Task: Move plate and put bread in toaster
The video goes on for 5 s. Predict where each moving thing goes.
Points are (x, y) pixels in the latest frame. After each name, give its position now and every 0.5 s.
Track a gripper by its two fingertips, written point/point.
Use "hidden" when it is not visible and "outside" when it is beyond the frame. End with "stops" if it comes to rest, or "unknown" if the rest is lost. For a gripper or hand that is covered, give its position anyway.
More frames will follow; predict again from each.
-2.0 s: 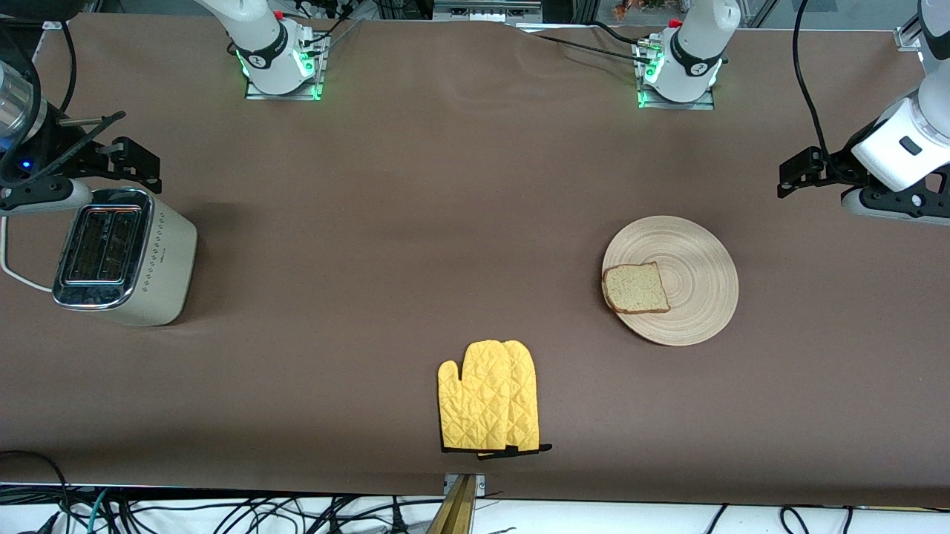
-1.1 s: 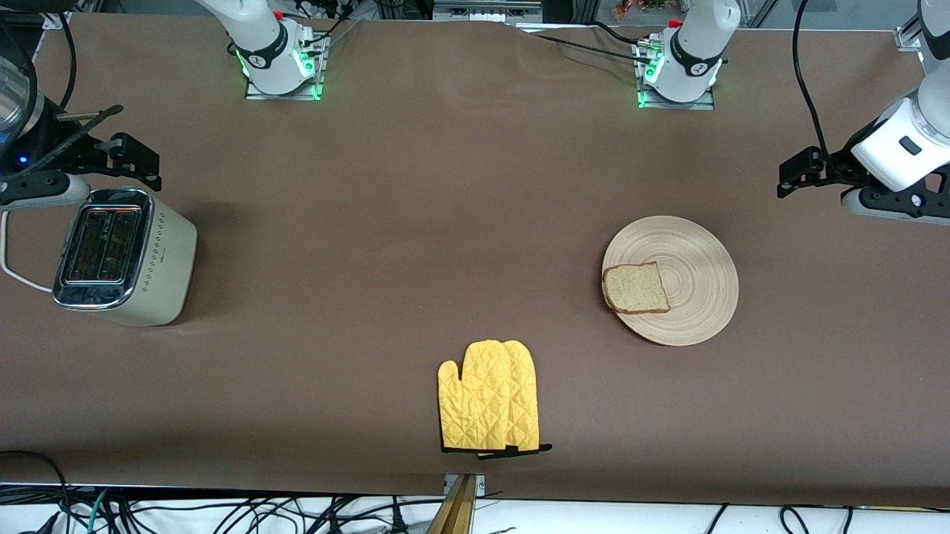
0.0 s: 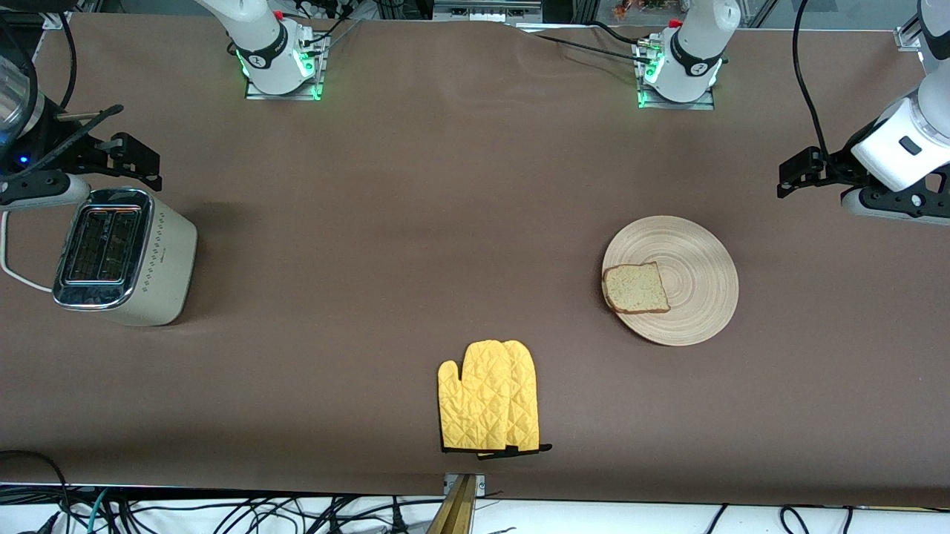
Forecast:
round wooden plate: (671, 280) (671, 280) (671, 280) (671, 280) (671, 280) (671, 280) (671, 280) (671, 280) (671, 280) (671, 280) (643, 280)
slice of bread: (635, 288) (635, 288) (635, 288) (635, 288) (635, 288) (635, 288) (635, 288) (635, 288) (635, 287) (635, 282) (608, 276)
robot's left gripper: (781, 192)/(840, 199) (781, 191)/(839, 199) (781, 192)/(839, 199) (793, 201)/(848, 205) (796, 203)/(837, 216) (787, 226)/(803, 243) (755, 257)/(765, 268) (743, 271)/(752, 282) (718, 276)/(725, 288) (715, 280)/(716, 283) (691, 289)/(692, 290)
robot's right gripper: (92, 194)/(157, 186) (92, 194)/(157, 186) (92, 194)/(157, 186) (92, 194)/(157, 186) (92, 194)/(157, 187) (92, 195)/(157, 187) (95, 196)/(159, 188) (90, 198)/(150, 192) (97, 198)/(157, 190) (106, 196)/(164, 189) (114, 195)/(172, 187)

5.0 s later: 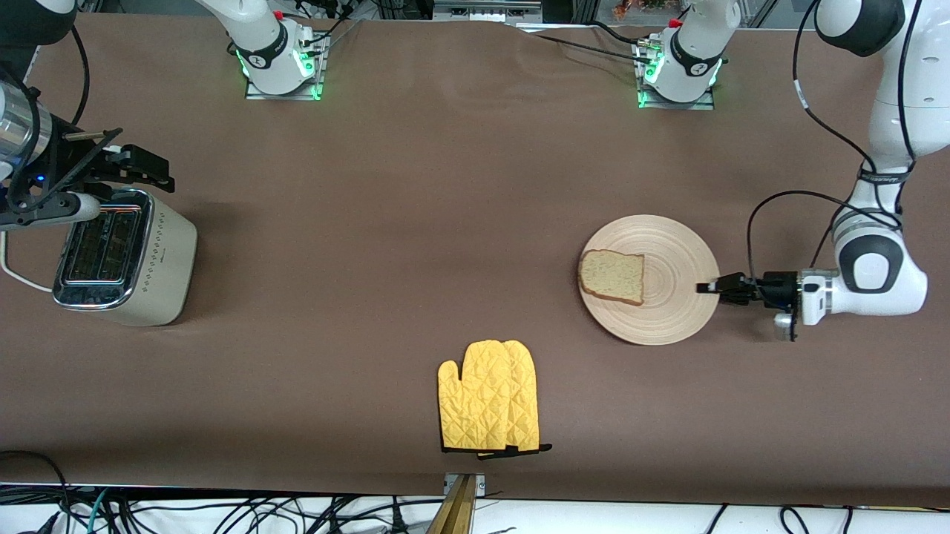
round wooden plate: (649, 280) (581, 279) (513, 277) (481, 277) stops
slice of bread: (613, 276) (546, 275) (479, 275) (448, 274) stops
robot's left gripper: (697, 288)/(697, 290) (616, 299)/(617, 300) (544, 287)/(545, 288) (527, 284)/(529, 285) (544, 286)/(558, 297) (650, 287)/(675, 311) (749, 270)/(788, 304) (771, 226)/(826, 250) (771, 206)/(831, 214) stops
robot's right gripper: (113, 195)/(170, 187) (129, 196)/(186, 187) (166, 209)/(220, 198) (227, 233)/(275, 221) (289, 248)/(332, 236) (353, 263)/(393, 255) (390, 268)/(428, 264) (403, 273)/(432, 270) (412, 275)/(425, 274) stops

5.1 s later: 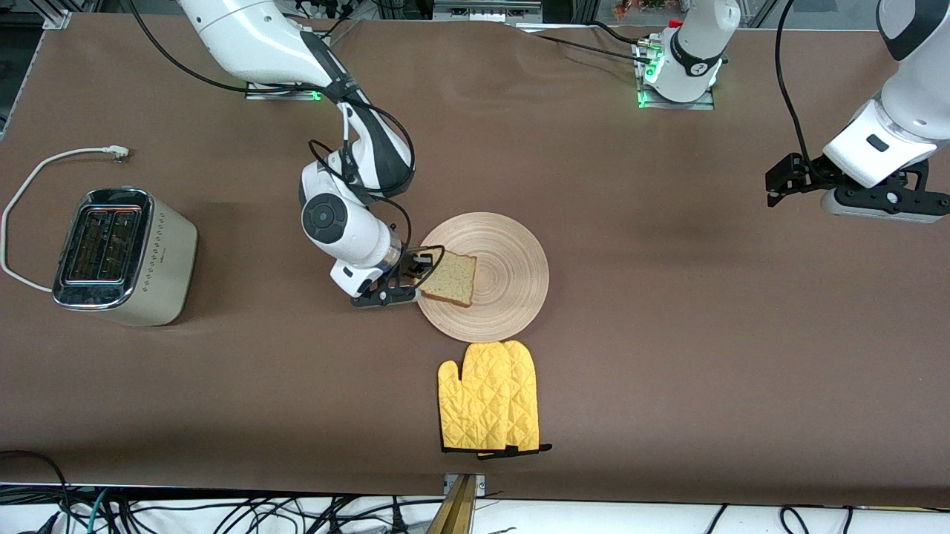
slice of bread: (447, 277) (377, 272) (244, 255) (111, 239) (88, 244) (89, 246) (99, 245) (107, 245) (112, 245) stops
robot's right gripper: (415, 276)/(417, 276) (343, 270)/(346, 269) (178, 246)/(181, 245) (47, 237)/(51, 237) (20, 242)/(25, 242) (35, 243)/(39, 242) (45, 236)/(49, 235) (54, 241)/(58, 241) (56, 254)/(60, 254) (60, 258)/(87, 257) (82, 266)/(147, 263)

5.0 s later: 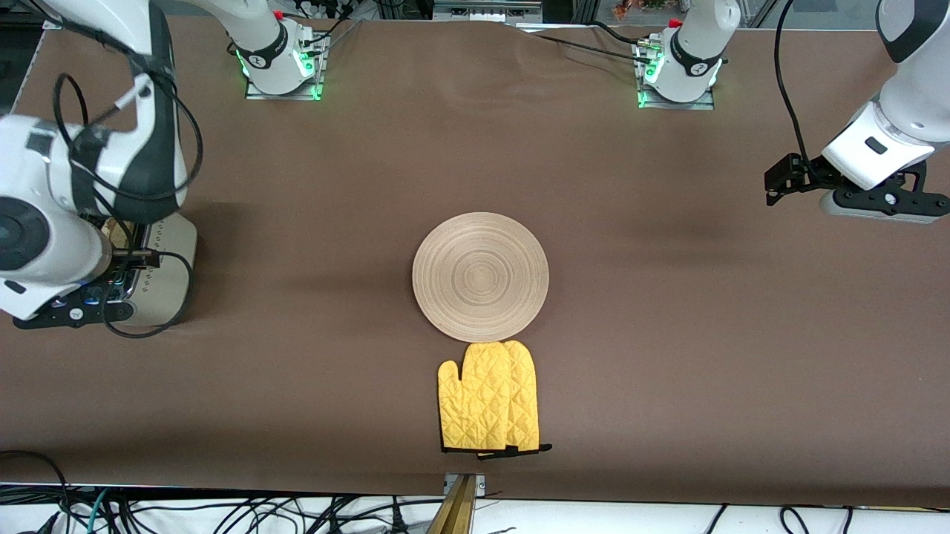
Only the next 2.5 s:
robot's right gripper: (78, 266)/(142, 264) (136, 233)/(195, 224) (149, 206)/(205, 194) (145, 182)/(201, 171) (132, 182)/(191, 172) (129, 182)/(187, 173)

